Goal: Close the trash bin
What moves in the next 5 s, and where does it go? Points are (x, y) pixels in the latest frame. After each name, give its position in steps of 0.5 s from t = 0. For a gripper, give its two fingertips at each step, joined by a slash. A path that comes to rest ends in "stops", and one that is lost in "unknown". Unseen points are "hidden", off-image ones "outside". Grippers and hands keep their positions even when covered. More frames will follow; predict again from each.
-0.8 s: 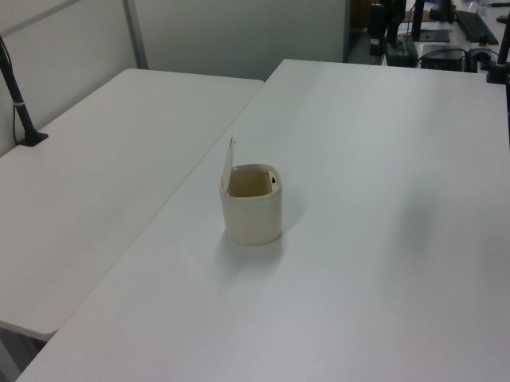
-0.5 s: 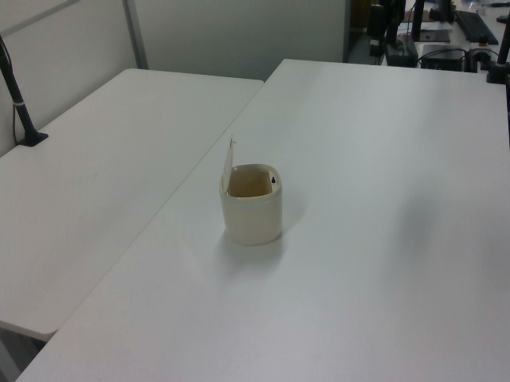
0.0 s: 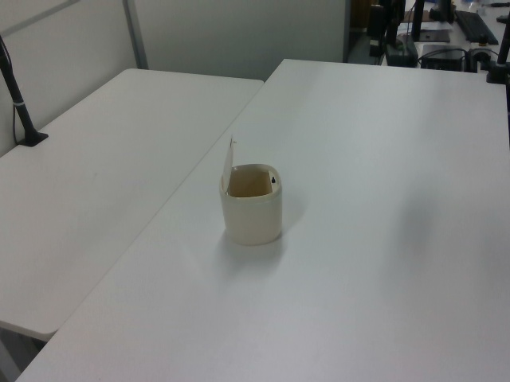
gripper: (389, 45)/(375, 57) (389, 45)/(375, 57) (389, 47)/(374, 59) (376, 55)/(362, 67) (341, 80)/(328, 87) (297, 95)/(297, 95) (246, 101)/(246, 101) (228, 120)/(228, 120) (226, 138)/(226, 138) stops

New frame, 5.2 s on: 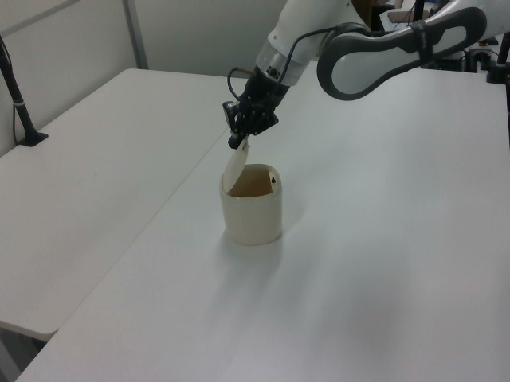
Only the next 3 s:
cream trash bin lid: (235, 166) (242, 170) (247, 177) (250, 181) stops
gripper: (232, 146)/(232, 146) (248, 155)/(248, 155) (261, 165)/(261, 165) (268, 176)/(268, 176) (272, 173)/(271, 174) (323, 103)/(316, 104) (387, 54)/(364, 63)

